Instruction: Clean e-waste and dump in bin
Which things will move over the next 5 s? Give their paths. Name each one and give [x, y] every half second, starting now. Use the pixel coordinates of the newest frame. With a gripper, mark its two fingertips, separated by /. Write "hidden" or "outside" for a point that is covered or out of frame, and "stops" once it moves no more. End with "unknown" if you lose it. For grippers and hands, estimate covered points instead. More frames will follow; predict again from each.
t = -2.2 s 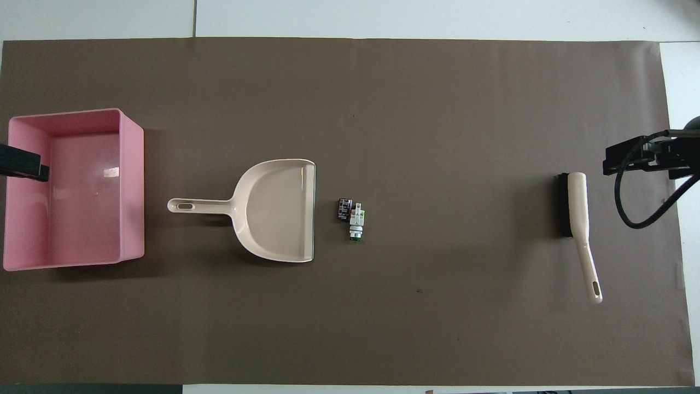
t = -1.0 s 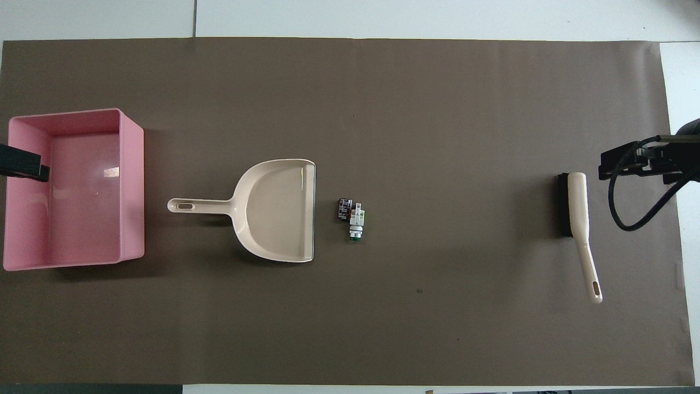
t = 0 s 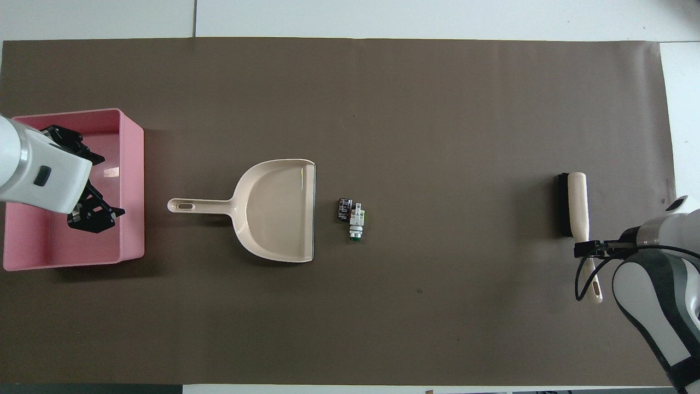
beige dustpan: [258, 210] [258, 210] [258, 210] [258, 210] [258, 206] [254, 198] [256, 205] [268, 211] [272, 214] [273, 215] [266, 210]
beige hand brush with black bristles: [580, 228] [580, 228] [580, 228] [580, 227] [583, 225] [535, 212] [454, 237] [406, 245] [352, 244] [312, 242] [367, 230]
small black electronic component: [345, 208] [345, 208] [345, 208] [345, 208] [345, 208] [345, 208] [345, 208] [344, 208] [343, 208] hidden [271, 181]
white and green push-button switch: [357, 222] [357, 222] [357, 222] [357, 222] [357, 222] [357, 222] [357, 222] [356, 222] [354, 222] hidden [267, 228]
robot's left gripper: [116, 210]/[98, 162] [183, 226]/[179, 184] [214, 228]/[210, 193] [220, 230]/[215, 197] [221, 220]/[219, 206] [216, 209]/[213, 195] [213, 214]/[212, 199] [234, 218]/[234, 204] [236, 221]/[236, 206] [237, 221]/[238, 207] [224, 214]/[225, 200]
robot's right gripper: [620, 253]/[578, 252] [612, 263]/[572, 260] [605, 262]/[570, 259] [599, 262]/[570, 258] [591, 256]/[580, 255] [551, 245]/[539, 248] [467, 271]/[456, 275] [427, 273]/[416, 277] [360, 280]/[349, 282] [315, 276]/[303, 278] [365, 273]/[352, 275]

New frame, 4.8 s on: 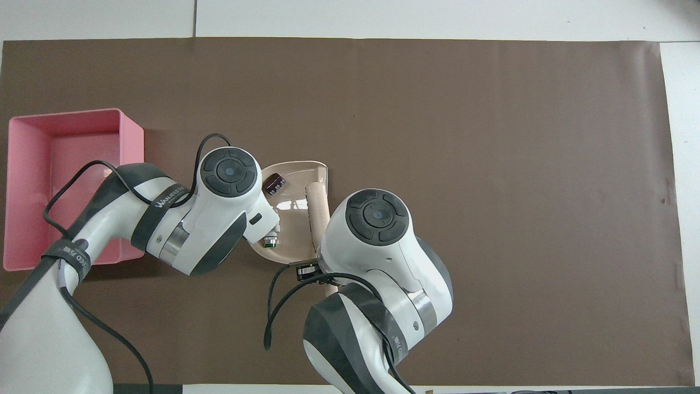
beige dustpan: [269, 212] [260, 206] [179, 186] [77, 167] [21, 173] [5, 184] [2, 195] [2, 200] [8, 197] [59, 193] [149, 197]
beige hand brush with black bristles: [323, 239] [456, 213] [552, 201] [586, 208] [586, 217] stops
small black electronic component: [273, 184] [265, 176] [184, 156] [79, 139] [18, 143] [45, 190] hidden hidden hidden hidden hidden
white and green push-button switch: [270, 230] [260, 224] [180, 207] [79, 193] [17, 200] [0, 209] hidden [18, 214] [117, 182] hidden hidden
robot's left gripper: [230, 216]/[231, 202] [222, 210]/[222, 196] [137, 199]/[137, 183] [18, 182]/[16, 165] outside outside outside outside outside outside [90, 195]/[93, 177]
robot's right gripper: [334, 277]/[322, 279] [465, 251]/[451, 250] [573, 233]/[559, 232] [601, 240]/[589, 240] [597, 249]/[585, 250] [599, 250]/[581, 251] [634, 209]/[586, 214] outside/[639, 176] outside/[657, 169] outside/[641, 168] outside/[643, 169]

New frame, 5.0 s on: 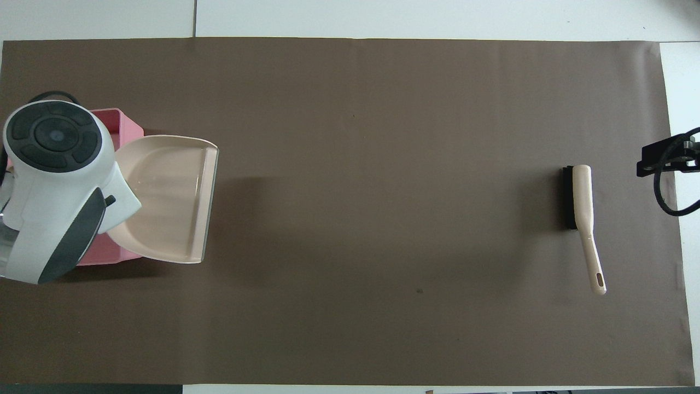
beige dustpan: [143, 196] [241, 217] [281, 222] [294, 226] stops
robot's left gripper: [81, 193]/[85, 176] [201, 219]/[202, 203] [244, 222]/[246, 208] [258, 227]/[259, 213] [253, 236]/[254, 196] [200, 234]/[160, 212] [129, 181]/[79, 185] [62, 150]/[3, 159] [26, 161]/outside [32, 167]/outside [31, 167]/outside

